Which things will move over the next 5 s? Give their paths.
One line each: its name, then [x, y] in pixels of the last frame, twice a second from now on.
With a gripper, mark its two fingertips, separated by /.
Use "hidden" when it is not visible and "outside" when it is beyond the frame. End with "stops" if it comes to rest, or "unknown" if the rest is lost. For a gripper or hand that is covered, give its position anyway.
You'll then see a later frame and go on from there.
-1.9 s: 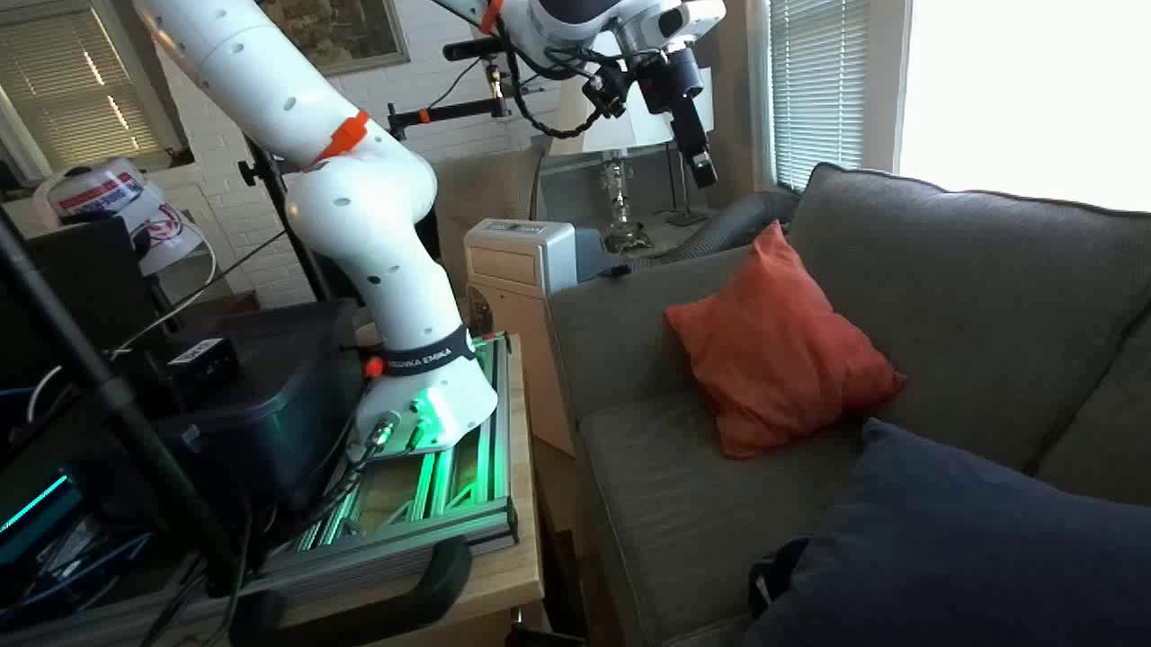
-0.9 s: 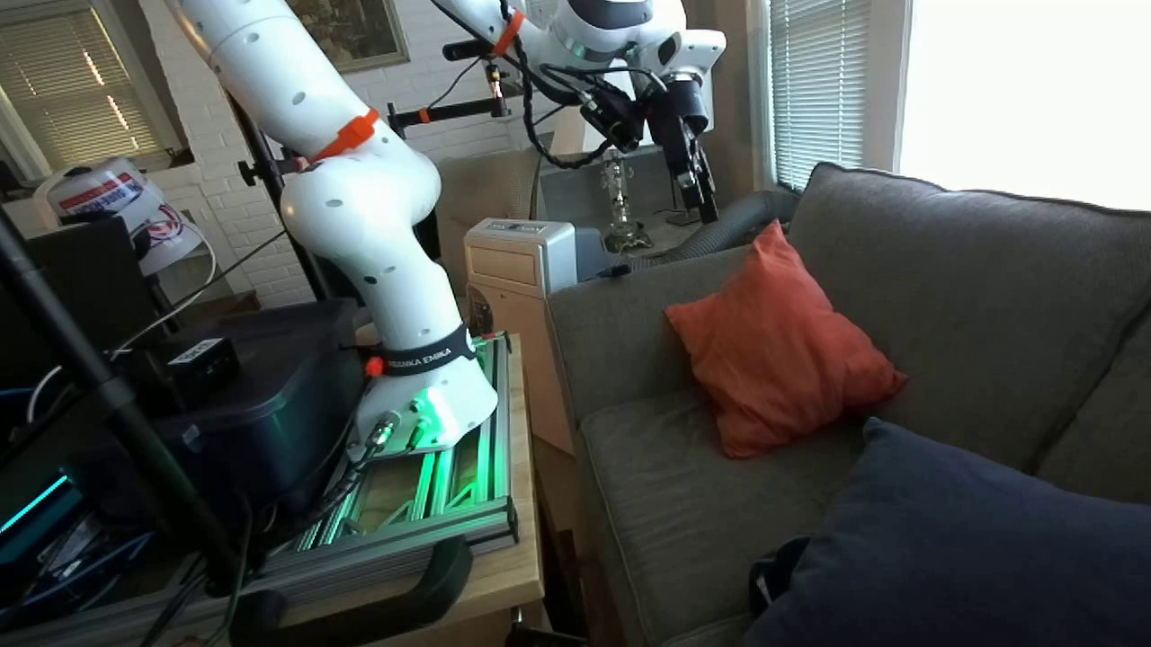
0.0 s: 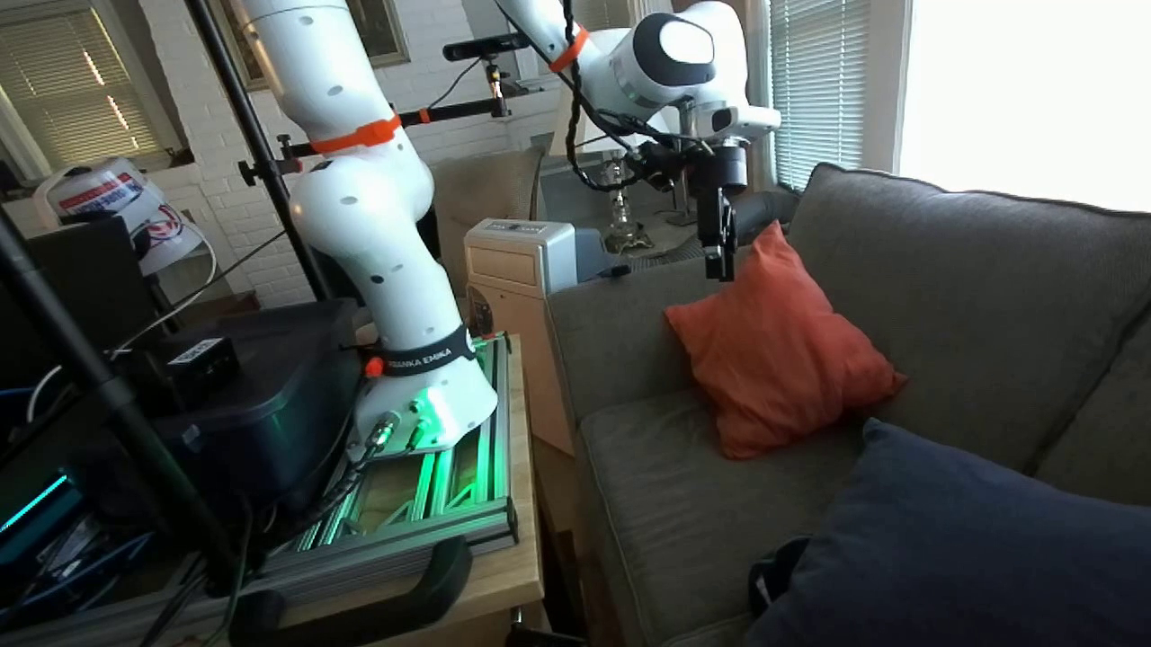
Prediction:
gripper: [719, 277]/[728, 281] [705, 301]/[733, 307] [735, 350]/[750, 333] [764, 370]/[759, 347] [768, 367]/[761, 343] [802, 342]/[775, 315] [803, 350]/[759, 330] [804, 364]/[750, 354] [804, 367]/[748, 358] [814, 397]/[758, 384] [816, 412]/[761, 399]

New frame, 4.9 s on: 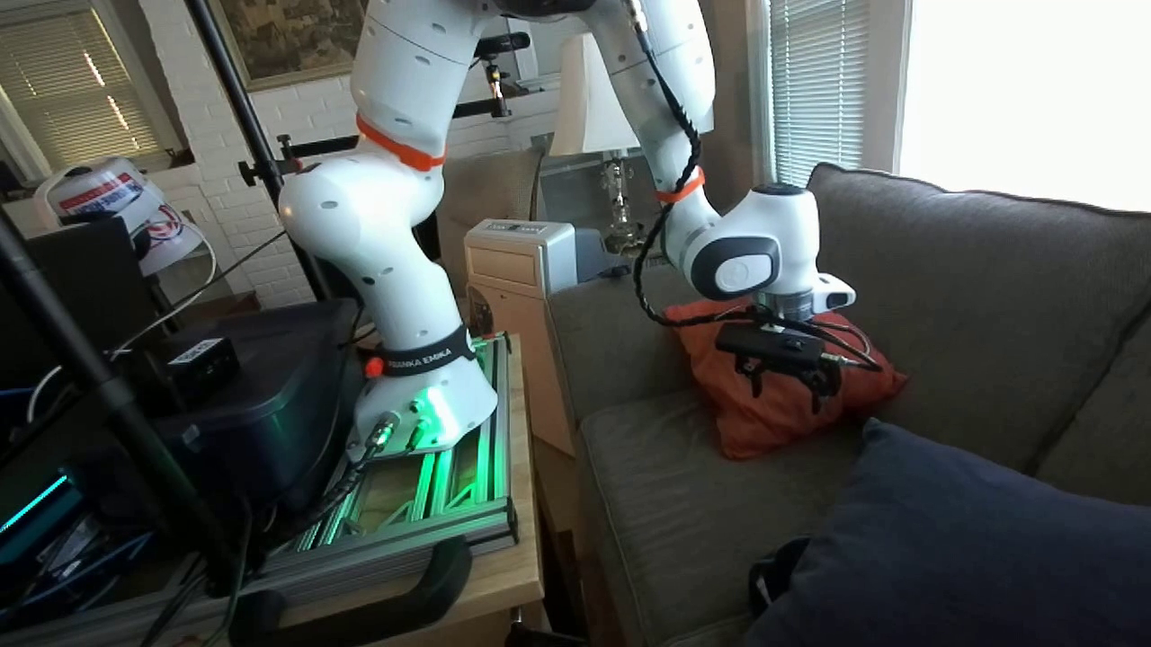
gripper: [814, 409]/[759, 395] [831, 420]/[776, 412] [837, 427]/[781, 419] [841, 438]/[785, 430] [846, 441]/[792, 439] [861, 441]/[808, 444] [876, 447]/[824, 452] [887, 447]/[836, 453] [892, 443]/[843, 451] [880, 453]/[851, 459] [862, 463]/[862, 463]

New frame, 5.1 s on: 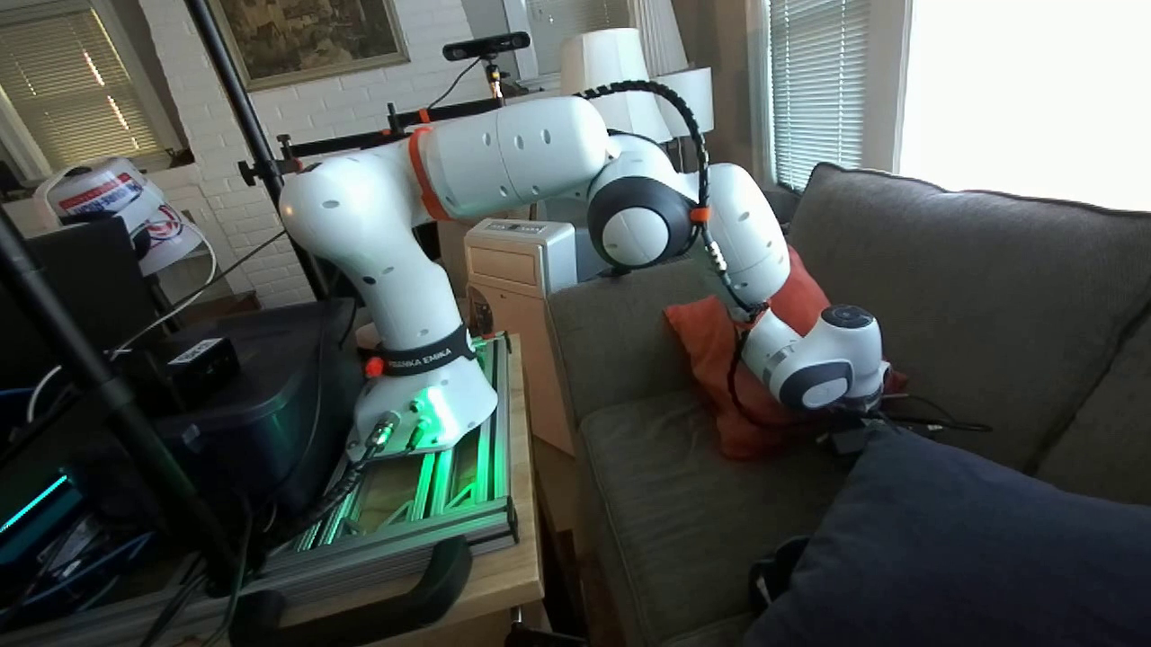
gripper: [855, 466]/[854, 467] [870, 458]/[847, 465] [891, 444]/[844, 460] [894, 450]/[847, 467] [865, 475]/[833, 484] [865, 474]/[840, 479] [892, 451]/[843, 464] [901, 461]/[850, 472] [910, 464]/[857, 473] [896, 477]/[855, 484] [886, 478]/[856, 480]

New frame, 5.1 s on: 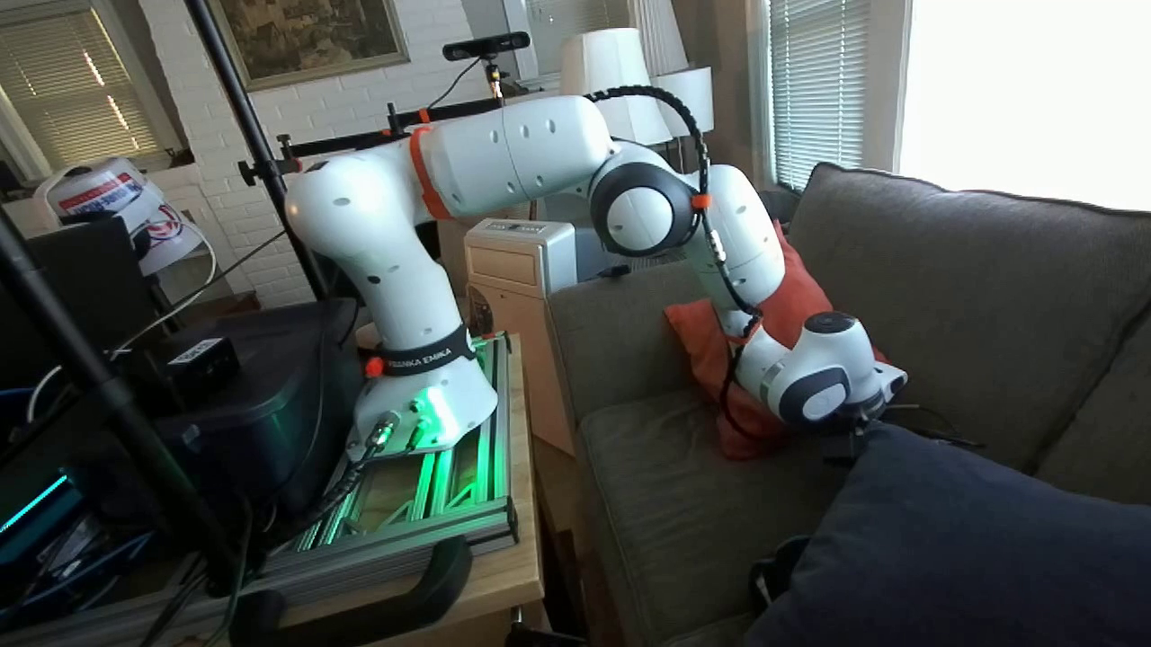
gripper: [893, 475]/[858, 477] [924, 459]/[868, 455] [910, 466]/[860, 452] [903, 463]/[860, 443] [908, 462]/[866, 444] [881, 469]/[866, 462] [879, 469]/[865, 463] [901, 466]/[859, 451] [907, 463]/[859, 448] [902, 467]/[868, 457] [906, 468]/[867, 457]

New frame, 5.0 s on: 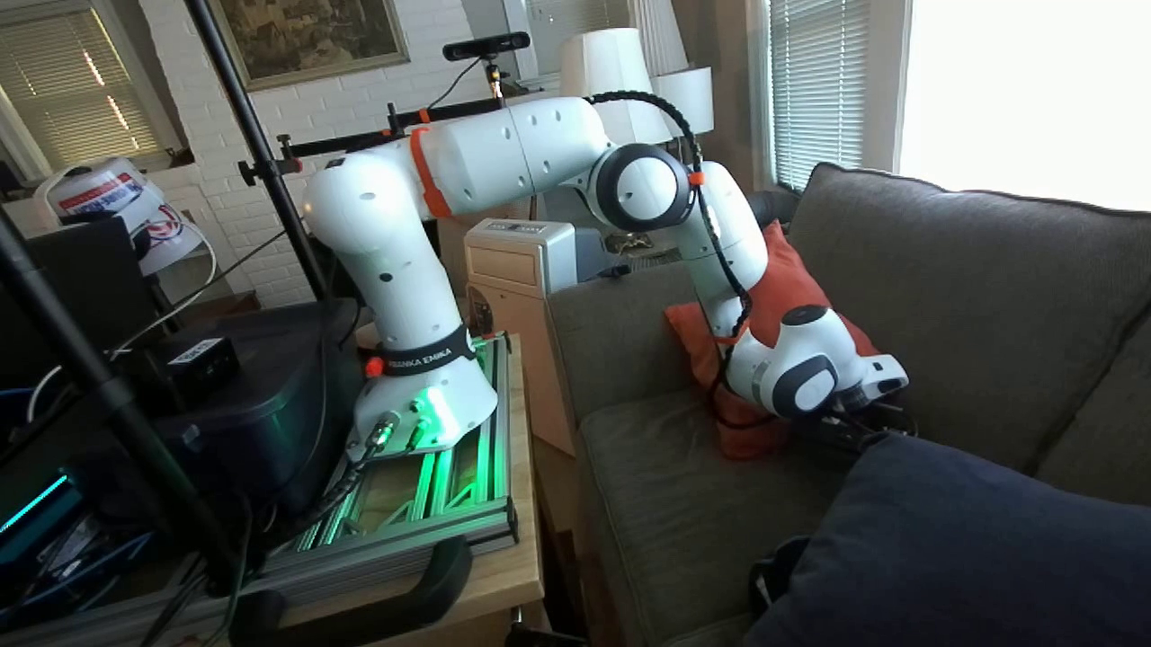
gripper: [906, 468]/[867, 457] [902, 479]/[854, 463] [916, 472]/[866, 454] [927, 466]/[875, 446] [938, 458]/[883, 434] [936, 431]/[878, 407] [944, 407]/[881, 385] [961, 420]/[895, 397] [971, 420]/[907, 398] [967, 433]/[924, 410] [938, 473]/[908, 442]

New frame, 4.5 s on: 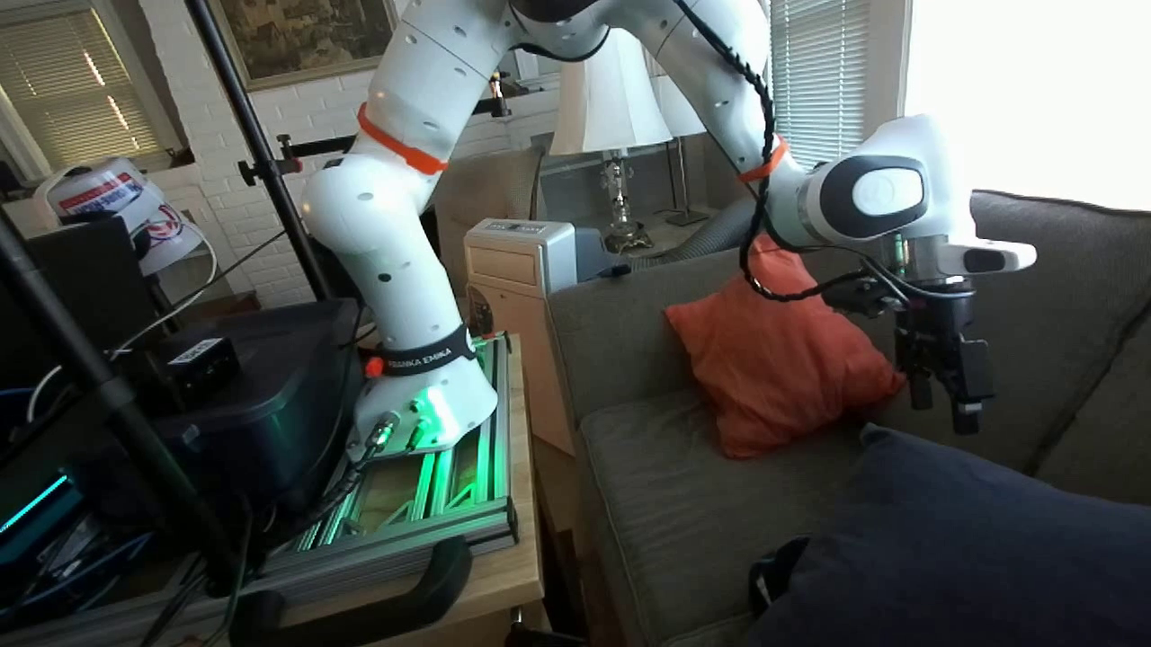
navy blue pillow: [995, 580] [995, 584] [996, 588] [996, 591] [995, 589] [990, 579] [982, 558] [971, 528] [954, 492] [930, 455] [898, 423]
gripper: [970, 430]/[925, 408] [938, 472]/[908, 441] [930, 486]/[904, 459] [915, 473]/[906, 464] [916, 454]/[914, 453] [927, 435]/[925, 433] [906, 406]/[903, 405] [894, 367]/[890, 366] [876, 321]/[873, 320] [862, 289]/[859, 288] [838, 265]/[835, 265]

